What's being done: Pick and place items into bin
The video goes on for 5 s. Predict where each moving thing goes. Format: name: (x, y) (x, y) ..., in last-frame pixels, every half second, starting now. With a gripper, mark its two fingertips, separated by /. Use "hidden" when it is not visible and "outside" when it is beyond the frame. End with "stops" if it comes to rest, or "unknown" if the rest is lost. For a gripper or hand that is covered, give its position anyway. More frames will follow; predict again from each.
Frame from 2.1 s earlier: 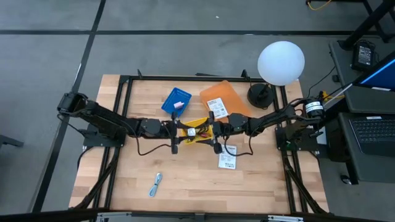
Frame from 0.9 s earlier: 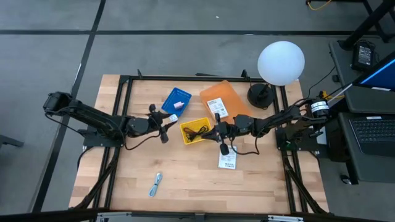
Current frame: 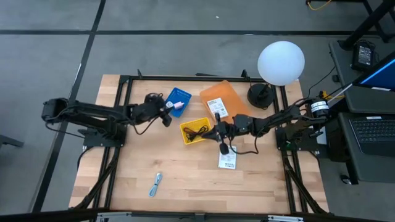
robot's left gripper: (169, 104)/(173, 107) (174, 100)/(177, 104) (174, 105)/(178, 109) (174, 104)/(178, 110) (178, 104)/(181, 110) (178, 114)/(179, 121) (171, 147)/(172, 150) (162, 169)/(162, 169) (158, 184)/(158, 184) (157, 189)/(157, 189) (158, 181)/(158, 181)
robot's right gripper: (202, 137)/(202, 137) (202, 135)/(202, 135) (202, 135)/(202, 135) (202, 135)/(202, 135) (202, 135)/(202, 135) (202, 137)/(202, 136) (203, 140)/(203, 140) (202, 139)/(202, 139) (202, 136)/(202, 136) (202, 141)/(202, 141) (198, 154)/(198, 154)

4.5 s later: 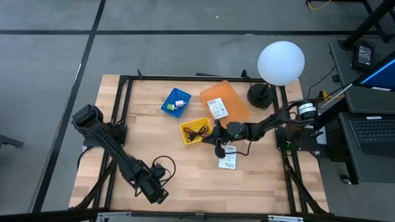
light blue coiled cable: hidden hidden (155, 185) (155, 185) (156, 184) hidden hidden hidden (160, 173) (165, 168) (176, 154)
robot's left gripper: (157, 189)/(157, 189) (158, 181)/(158, 181) (154, 184)/(154, 184) (154, 183)/(155, 185) (153, 182)/(159, 187) (151, 184)/(156, 188) (153, 187)/(154, 188) (157, 183)/(157, 184) (159, 173)/(159, 174) (166, 167)/(167, 168) (178, 153)/(178, 154)
robot's right gripper: (202, 141)/(202, 141) (198, 154)/(198, 154) (199, 159)/(199, 159) (199, 159)/(199, 159) (199, 159)/(199, 159) (199, 159)/(199, 159) (199, 159)/(199, 159) (199, 159)/(199, 159) (199, 159)/(199, 159) (200, 163)/(200, 163) (200, 163)/(200, 163)

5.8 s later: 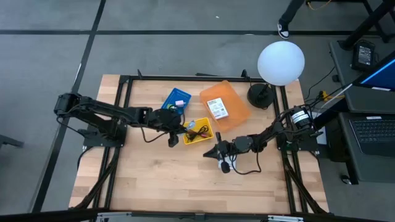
light blue coiled cable: (186, 129) (195, 125) (196, 126) (195, 127) stops
robot's left gripper: (186, 130)/(187, 131) (192, 130)/(192, 131) (193, 128)/(193, 128) (193, 128)/(193, 130) (193, 128)/(193, 131) (193, 138)/(193, 138) (198, 151)/(198, 151) (201, 160)/(201, 160) (200, 165)/(200, 165) stops
robot's right gripper: (204, 156)/(204, 156) (201, 148)/(201, 148) (201, 146)/(201, 146) (201, 146)/(201, 146) (201, 146)/(201, 146) (201, 147)/(201, 147) (206, 158)/(206, 158) (223, 160)/(223, 160) (232, 167)/(232, 167) (223, 166)/(223, 166) (220, 166)/(220, 166)

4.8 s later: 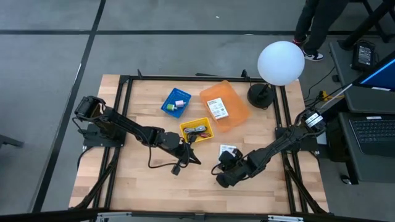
small white box: (227, 157) (227, 157) (227, 166) (231, 171) (235, 171) (235, 171) (235, 171) (235, 171) stops
robot's left gripper: (201, 164)/(201, 164) (201, 164)/(201, 164) (201, 164)/(201, 164) (201, 164)/(201, 164) (201, 164)/(201, 164) (201, 164)/(201, 164) (199, 169)/(199, 169) (200, 167)/(200, 167) (200, 167)/(200, 167) (201, 163)/(201, 164) (210, 164)/(210, 170)
robot's right gripper: (219, 167)/(219, 167) (221, 166)/(221, 166) (224, 179)/(224, 179) (232, 189)/(232, 189) (236, 183)/(236, 183) (247, 182)/(247, 182) stops

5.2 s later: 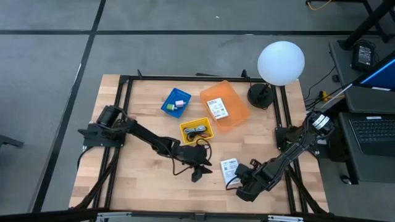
small white box: (231, 171) (227, 169) (226, 168) (226, 168) (226, 168) (226, 168) (223, 169) (220, 170) (219, 171) (218, 172) (216, 173)
robot's left gripper: (211, 166)/(212, 172) (211, 164)/(212, 169) (208, 159)/(211, 164) (210, 163)/(212, 168) (211, 161)/(213, 166) (211, 160)/(213, 166) (210, 159)/(214, 165) (209, 160)/(213, 165) (210, 165)/(213, 170) (211, 168)/(212, 172) (211, 173)/(211, 174)
robot's right gripper: (243, 180)/(243, 180) (239, 177)/(239, 177) (237, 176)/(237, 176) (237, 176)/(237, 176) (237, 176)/(237, 176) (237, 176)/(237, 176) (235, 177)/(235, 177) (232, 178)/(232, 178) (230, 177)/(230, 177) (229, 176)/(229, 176) (227, 179)/(227, 179)

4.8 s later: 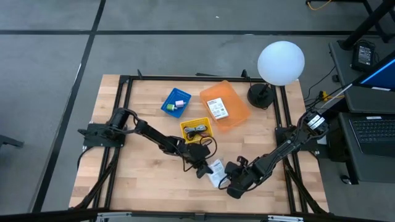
small white box: (217, 173) (215, 175) (211, 152) (209, 143) (209, 132) (212, 115) (215, 107) (219, 101) (219, 101) (217, 104) (214, 102)
robot's left gripper: (211, 172)/(212, 173) (210, 172)/(210, 174) (206, 151)/(206, 153) (203, 143)/(203, 145) (203, 132)/(203, 133) (204, 114)/(204, 115) (216, 105)/(216, 106) (217, 99)/(217, 101) (215, 101)/(216, 103) (215, 101)/(216, 104) (209, 93)/(210, 97)
robot's right gripper: (228, 177)/(228, 177) (230, 178)/(230, 178) (226, 176)/(226, 176) (220, 170)/(220, 170) (216, 163)/(216, 163) (211, 145)/(211, 145) (221, 136)/(221, 136) (222, 131)/(222, 131) stops

